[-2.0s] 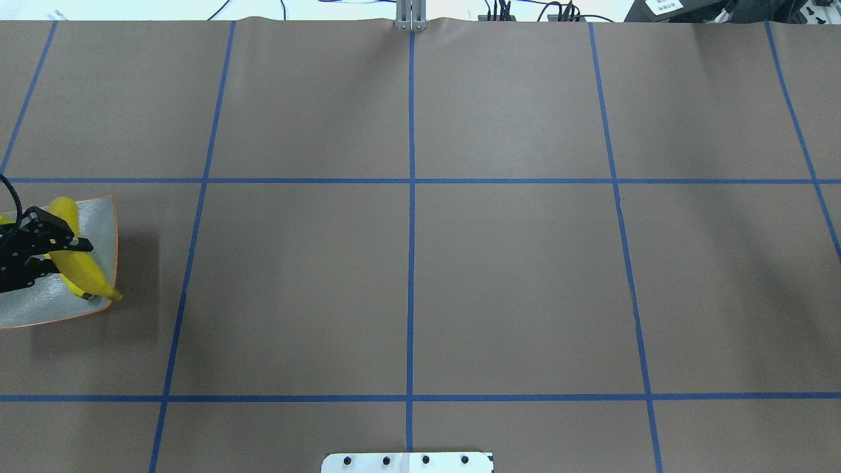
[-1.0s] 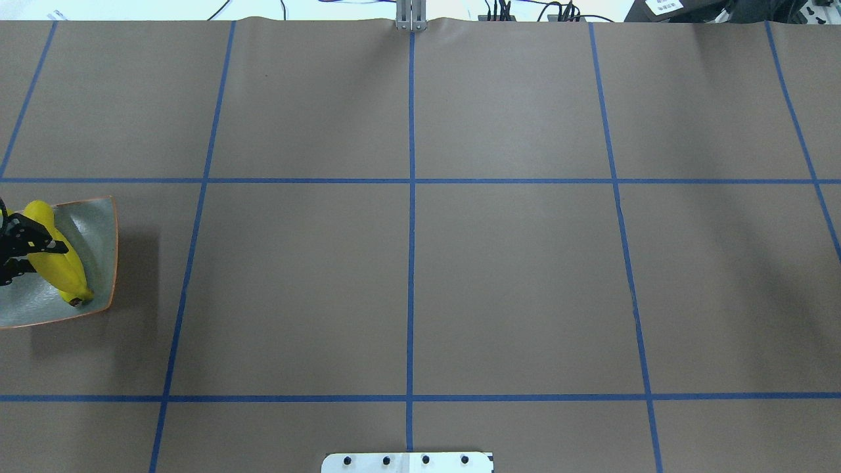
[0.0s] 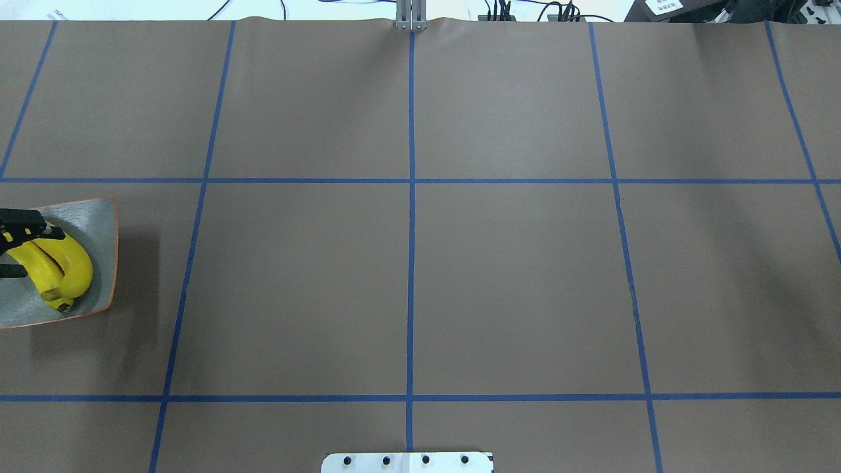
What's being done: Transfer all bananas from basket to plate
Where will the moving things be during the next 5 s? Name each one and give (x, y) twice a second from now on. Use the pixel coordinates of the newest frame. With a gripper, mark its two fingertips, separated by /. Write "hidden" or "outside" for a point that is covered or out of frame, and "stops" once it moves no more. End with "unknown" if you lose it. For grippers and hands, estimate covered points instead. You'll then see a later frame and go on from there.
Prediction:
robot's left gripper: (27, 269)/(62, 236) (17, 252)/(50, 216) (20, 241)/(54, 208) stops

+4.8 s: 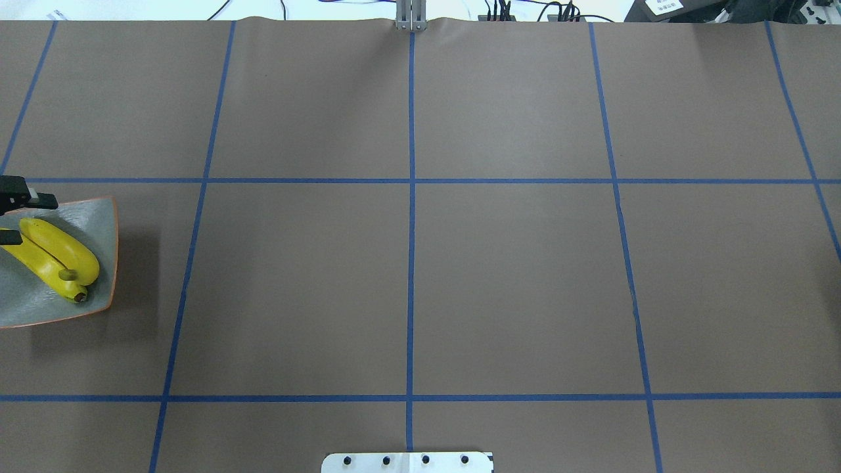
long yellow banana: hidden hidden hidden (837, 79) (778, 75) (677, 76) (583, 89) (509, 109) (434, 129) (408, 146) (393, 161)
robot's left gripper: (23, 236)/(56, 204) (27, 234)/(60, 202) (57, 209)/(88, 178) (92, 185)/(122, 155) (158, 173)/(194, 143) (238, 146)/(280, 113) (295, 137)/(334, 99) (333, 155)/(369, 105) (350, 164)/(386, 111) (358, 159)/(393, 98) (357, 155)/(390, 95)
robot's right gripper: outside outside outside outside (777, 93)/(800, 90) (661, 83)/(684, 84) (574, 100)/(597, 101) (491, 129)/(514, 126) (418, 163)/(444, 158) (390, 189)/(418, 183) (382, 200)/(410, 193)

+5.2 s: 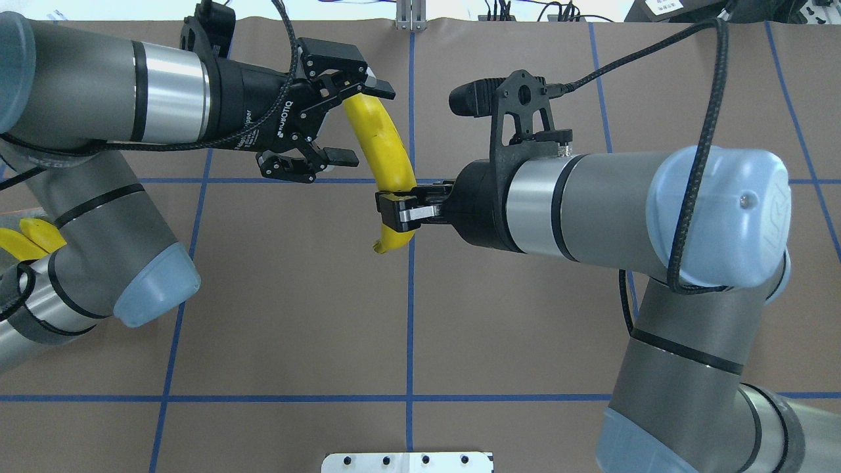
long yellow banana: (386, 168) (386, 168) (385, 175) (378, 180) (352, 185) (289, 193) (194, 203) (126, 212) (85, 220) (44, 229) (25, 239)
robot's left gripper: (358, 154)/(391, 94) (374, 142)/(392, 110) (374, 142)/(389, 113) (367, 143)/(381, 117) (330, 151)/(344, 127) (254, 167)/(266, 147) (156, 178)/(170, 164) (69, 191)/(86, 182) (26, 196)/(46, 191) (23, 205)/(42, 199) (17, 212)/(42, 205)
robot's right gripper: (381, 201)/(409, 194) (376, 205)/(404, 198) (362, 211)/(404, 202) (372, 198)/(434, 189) (462, 139)/(516, 139) (587, 116)/(634, 112) (702, 122)/(745, 108) (790, 133)/(829, 111) (799, 134)/(837, 112) stops

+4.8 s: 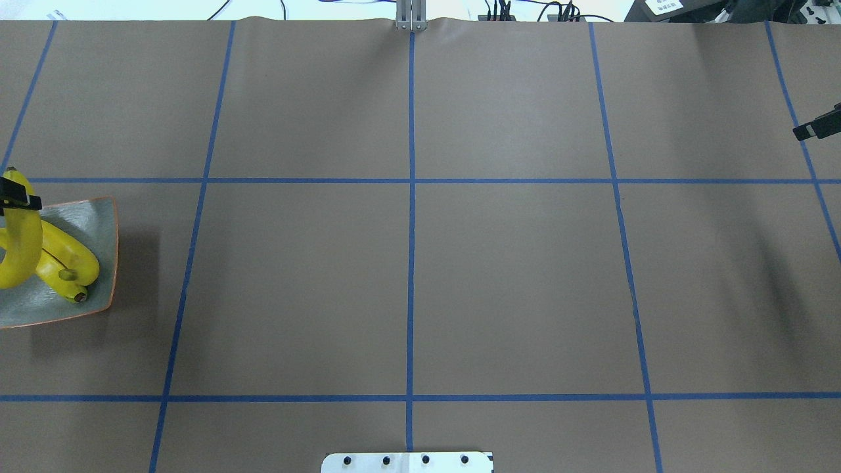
long yellow banana: (20, 234) (33, 247) (42, 256) stops
robot's left gripper: (19, 210)/(40, 204) (10, 215)/(46, 207) (10, 208)/(56, 200) (17, 205)/(61, 198) (17, 204)/(62, 197) (15, 206)/(59, 199) stops
robot's right gripper: (798, 132)/(836, 110) (799, 133)/(837, 111) (817, 139)/outside outside outside outside outside outside outside outside outside

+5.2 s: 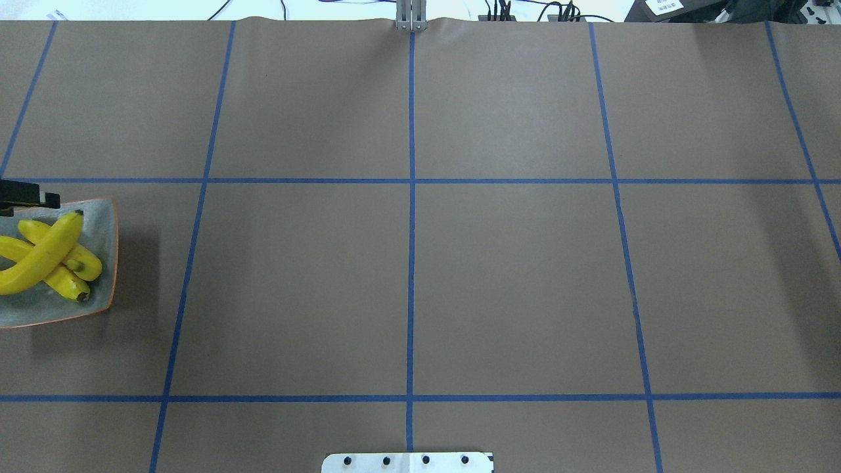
bright yellow banana: hidden hidden hidden (762, 96) (669, 113) (576, 129) (488, 145) (464, 156) (440, 166) (435, 172) (433, 172)
robot's left gripper: (15, 210)/(58, 203) (26, 202)/(68, 195) (90, 146)/(127, 143) (210, 120)/(245, 111) (285, 128)/(323, 115) (362, 158)/(405, 147) (398, 173)/(445, 164) (406, 175)/(453, 166) (415, 189)/(461, 181) (433, 189)/(459, 185) (431, 191)/(456, 187)
robot's right gripper: outside outside (838, 87)/outside (732, 65)/(758, 73) (601, 71)/(627, 89) (514, 92)/(541, 114) (463, 111)/(491, 133) (443, 122)/(472, 144) (432, 120)/(462, 143) (427, 123)/(457, 145) (421, 104)/(468, 138)

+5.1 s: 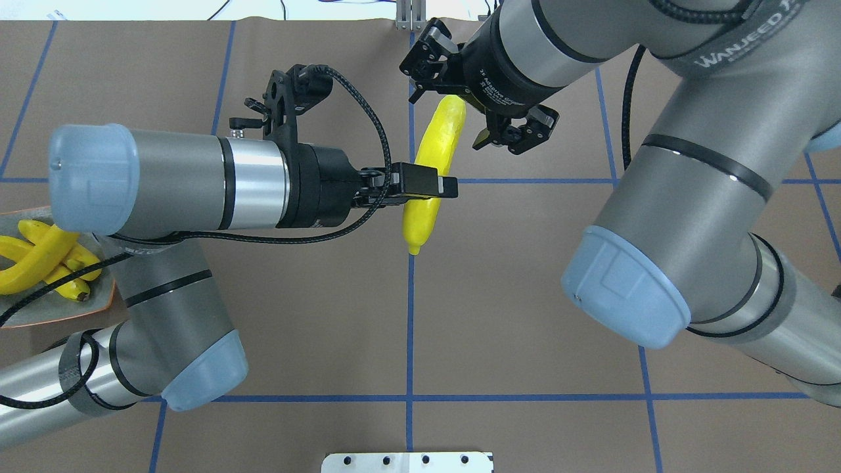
bright yellow banana: (432, 172) (404, 182) (331, 201) (216, 214) (102, 216) (44, 220) (23, 225) (20, 231) (38, 222) stops
robot's left gripper: (431, 191)/(455, 187) (414, 197)/(436, 192) (335, 218)/(354, 214) (233, 225)/(250, 221) (104, 228)/(122, 226) (40, 231)/(59, 229) (24, 237)/(43, 234) (20, 243)/(38, 240) (9, 242)/(40, 238) (4, 242)/(41, 237) outside/(27, 228)
robot's right gripper: (419, 99)/(474, 138) (442, 75)/(508, 118) (530, 76)/(593, 104) (641, 77)/(704, 88) (748, 86)/(811, 81) (834, 92)/outside outside stops

